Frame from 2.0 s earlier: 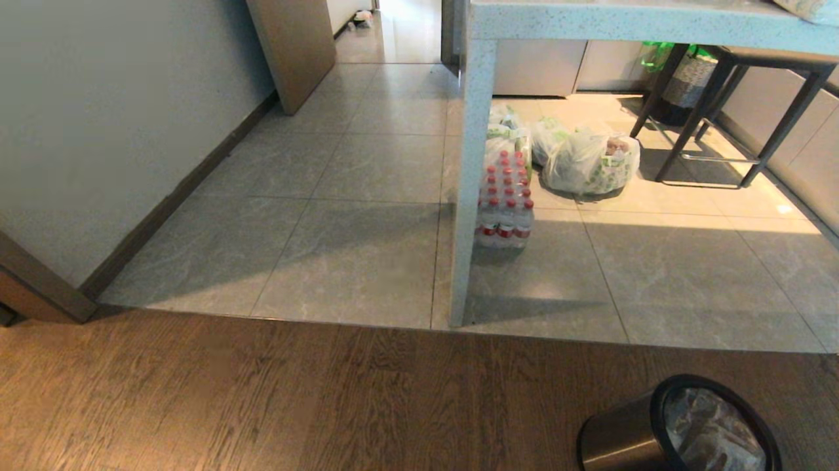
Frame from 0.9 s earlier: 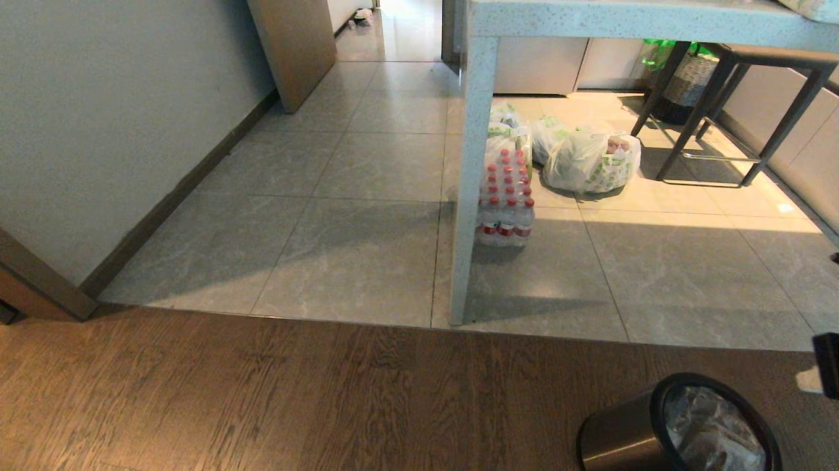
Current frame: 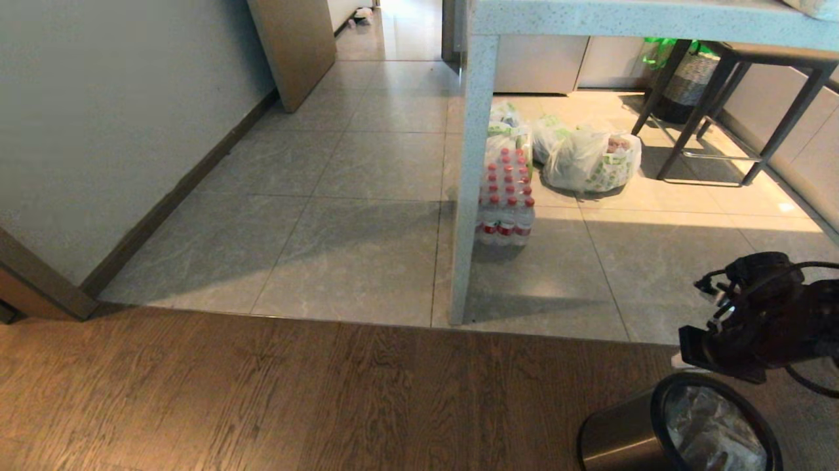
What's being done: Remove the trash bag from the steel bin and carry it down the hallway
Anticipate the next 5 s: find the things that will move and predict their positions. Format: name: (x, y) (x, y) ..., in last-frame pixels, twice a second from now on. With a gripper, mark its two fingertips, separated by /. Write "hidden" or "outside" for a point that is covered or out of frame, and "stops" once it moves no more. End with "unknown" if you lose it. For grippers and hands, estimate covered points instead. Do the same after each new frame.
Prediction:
steel bin outer shell with black rim: (679, 429) (679, 429) (679, 429) (679, 429) (679, 429) (679, 429) (679, 429) (679, 429) (677, 425) (682, 416) (694, 410)
robot's right gripper: (673, 363)/(680, 365) (639, 379)/(673, 382) (643, 424)/(686, 422) (634, 413)/(679, 410) (628, 406)/(672, 398) (624, 418)/(668, 405) (617, 420)/(661, 405) (628, 415)/(648, 408) (630, 406)/(644, 404) (652, 392)/(663, 391) (667, 397)/(678, 396)

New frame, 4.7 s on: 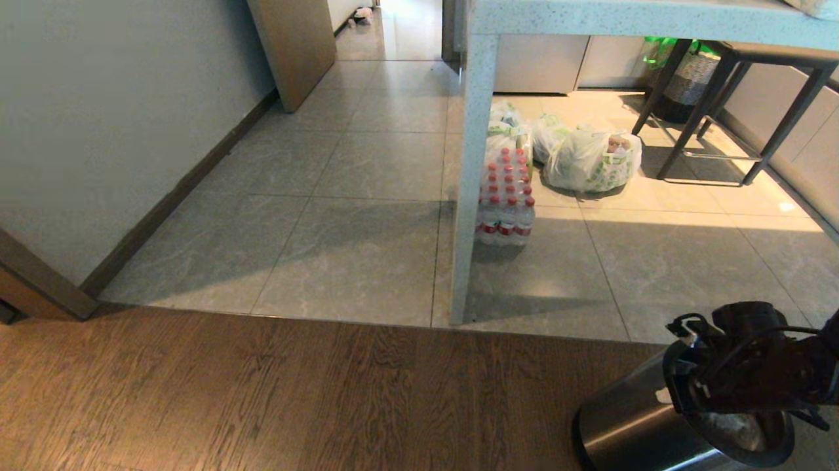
steel bin outer shell with black rim: (686, 412) (698, 408) (715, 404) (729, 398) (741, 390) (752, 382) (762, 375) (773, 366) (789, 351) (798, 344) (794, 361)
robot's right gripper: (658, 395)/(669, 394) (671, 394)/(682, 393) (693, 395)/(705, 393) (726, 395)/(739, 393) (774, 389)/(789, 385) (838, 378)/outside outside outside outside outside (838, 290)/outside

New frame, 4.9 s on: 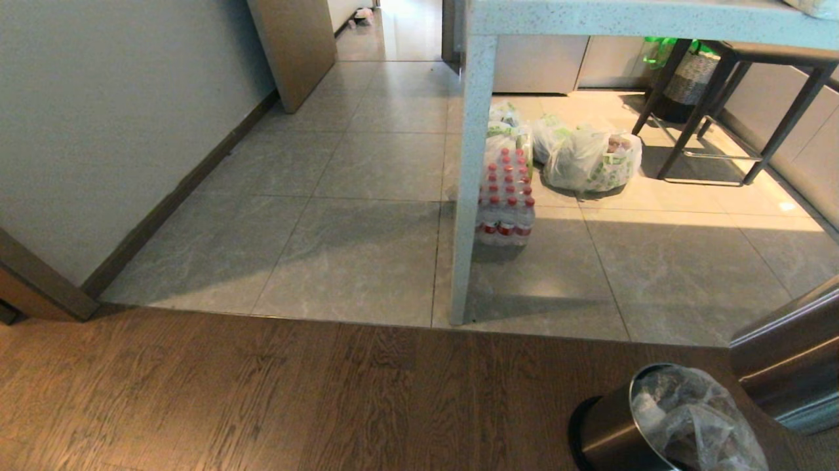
steel bin outer shell with black rim: (796, 358) (789, 371) (781, 394) stops
robot's right gripper: outside (810, 311)/(823, 314) (783, 345)/(795, 348) (770, 346)/(806, 357) (777, 342)/(804, 350) (783, 389)/(785, 389) (763, 437)/(777, 429) (741, 454)/(765, 426) (726, 465)/(751, 432) (712, 468)/(736, 433) (696, 447)/(721, 410)

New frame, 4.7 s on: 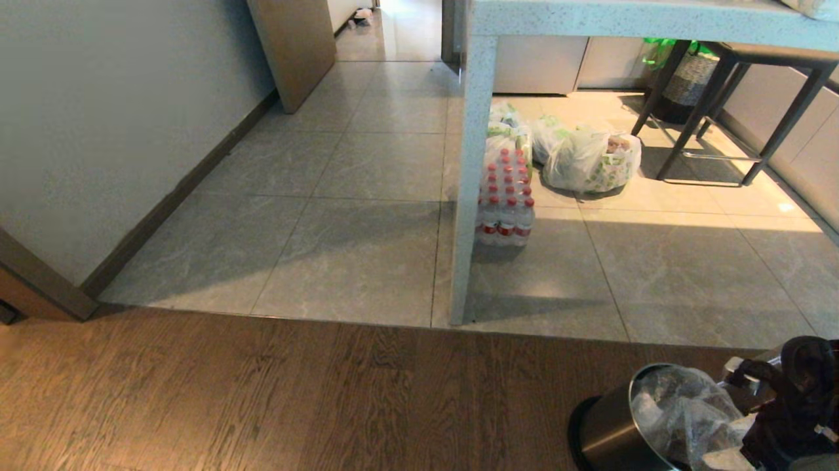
robot's right gripper: (705, 463)/(728, 427) (692, 440)/(717, 405) (694, 440)/(719, 405) (705, 435)/(733, 401) (705, 446)/(732, 412) (693, 447)/(719, 414) (684, 447)/(707, 415) (672, 428)/(697, 394) (673, 424)/(692, 397) (683, 415)/(683, 414) (697, 410)/(698, 410)

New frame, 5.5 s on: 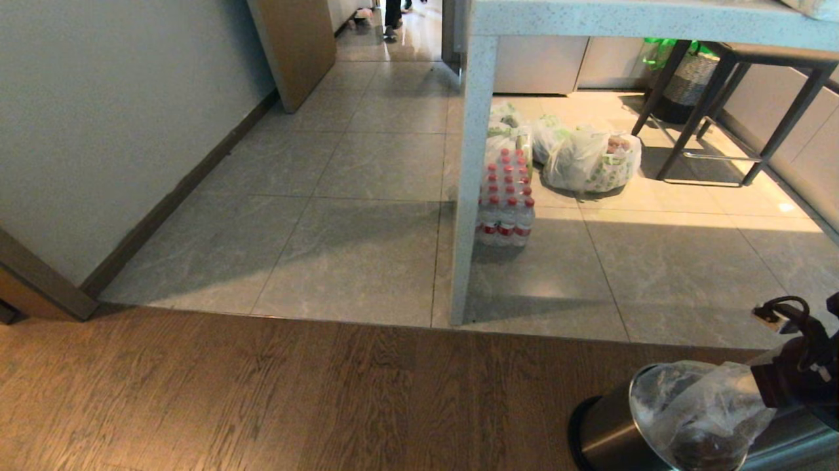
translucent plastic trash bag: (704, 417) (715, 408) (726, 399) (719, 406) (712, 410) (706, 411) (702, 412) (700, 413) (698, 414) (695, 412) (692, 409)
robot's right gripper: (723, 385)/(724, 385) (755, 367)/(757, 367) (783, 345)/(785, 345) (757, 353)/(759, 353) (728, 366)/(729, 366) (715, 373)/(716, 373) (700, 383)/(715, 378) (692, 395)/(719, 386) (686, 407)/(714, 396) (673, 395)/(702, 380) (653, 385)/(681, 365)

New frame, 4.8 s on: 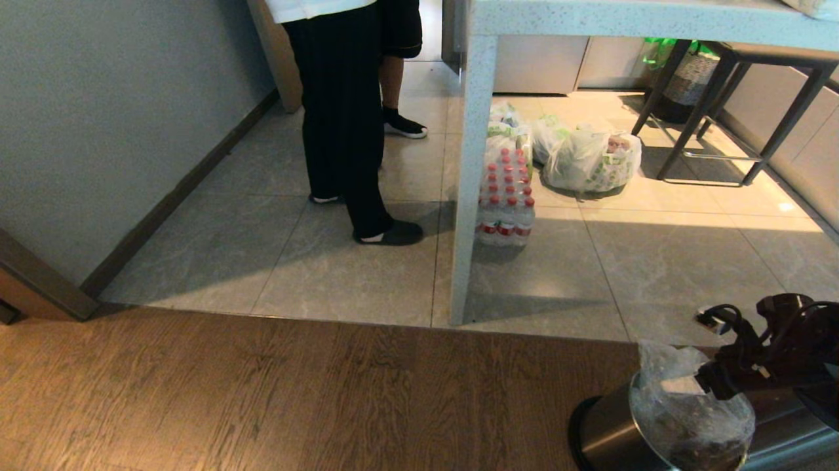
robot's right gripper: (661, 387)/(689, 368) (647, 386)/(674, 366) (647, 367)/(676, 348) (647, 362)/(677, 343) (670, 387)/(701, 374) (675, 398)/(705, 384) (660, 388)/(688, 371) (647, 389)/(674, 371) (641, 379)/(668, 360) stops

